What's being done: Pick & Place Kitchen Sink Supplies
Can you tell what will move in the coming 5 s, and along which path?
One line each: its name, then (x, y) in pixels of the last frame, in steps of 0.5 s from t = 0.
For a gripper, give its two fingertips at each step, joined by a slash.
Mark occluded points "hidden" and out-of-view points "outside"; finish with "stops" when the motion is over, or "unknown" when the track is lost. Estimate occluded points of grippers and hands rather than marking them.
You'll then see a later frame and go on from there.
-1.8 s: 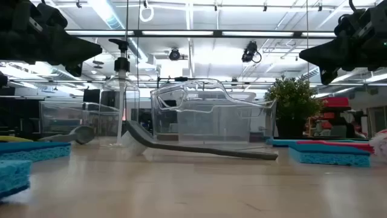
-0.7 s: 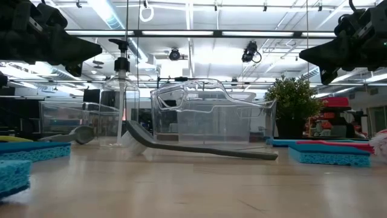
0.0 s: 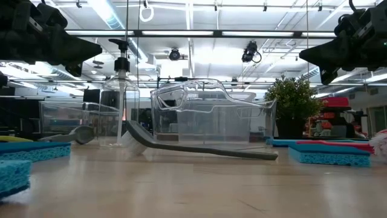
robot's left gripper: (102, 52)/(100, 49) (102, 52)/(100, 49) (102, 52)/(100, 49) (102, 42)/(100, 39) (96, 8)/(94, 4) outside outside outside outside outside outside
robot's right gripper: (301, 55)/(300, 56) (301, 55)/(300, 56) (301, 55)/(300, 56) (301, 47)/(300, 48) (306, 17)/(305, 19) (313, 0)/(313, 1) outside outside outside outside outside

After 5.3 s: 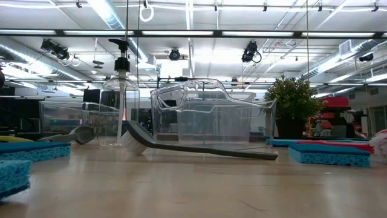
clear soap bottle with black pump: (120, 101) (120, 101) (120, 101) (120, 101) (120, 101) (120, 101) (120, 101) (120, 101) (120, 99) (121, 93) (122, 87)
robot's left gripper: outside outside (83, 25)/(83, 25) (83, 61)/(83, 60) (87, 77)/(82, 69) (104, 73)/(99, 61) (114, 72)/(110, 62) (125, 75)/(123, 65) (128, 78)/(127, 69) (131, 72)/(130, 67) (132, 60)/(132, 55)

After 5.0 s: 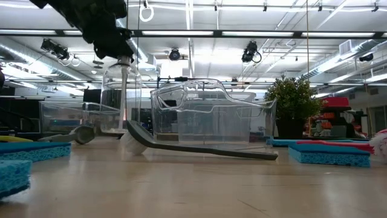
clear soap bottle with black pump: (122, 87) (131, 50) (161, 23) (192, 33) (219, 55) (225, 84) (225, 96) (225, 100) (225, 104) stops
robot's left gripper: (132, 60)/(132, 55) (140, 21)/(140, 14) outside outside (221, 27)/(224, 22) (229, 56)/(232, 53) (227, 68)/(231, 65) (228, 81)/(232, 78) (228, 81)/(232, 77) (227, 81)/(232, 78) (223, 79)/(228, 75)

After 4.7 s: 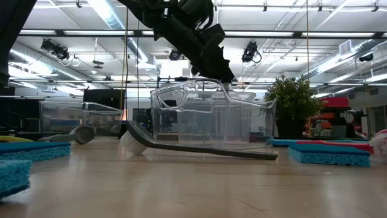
robot's left gripper: (227, 81)/(232, 77) (212, 84)/(216, 80) (186, 55)/(187, 48) outside outside outside outside outside outside outside outside

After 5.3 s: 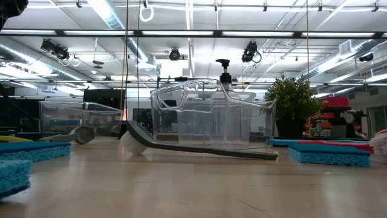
clear soap bottle with black pump: hidden hidden hidden hidden hidden (41, 29) (112, 23) (165, 20) (177, 49) (173, 74) (176, 83)
robot's left gripper: outside outside outside outside outside outside outside outside (178, 18)/(175, 12) (179, 45)/(175, 40) (182, 50)/(178, 45)

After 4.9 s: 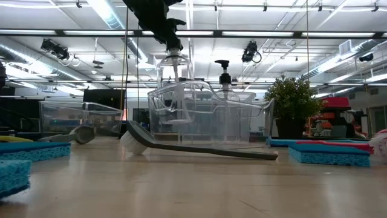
clear soap bottle with black pump: (175, 79) (178, 94) (179, 101) stops
robot's left gripper: (180, 48)/(177, 43) (185, 67)/(181, 62) (186, 69)/(182, 64) (185, 71)/(181, 66) (185, 71)/(182, 66) (185, 69)/(179, 62) (178, 49)/(172, 39) (188, 24)/(185, 10) (189, 23)/(187, 11) stops

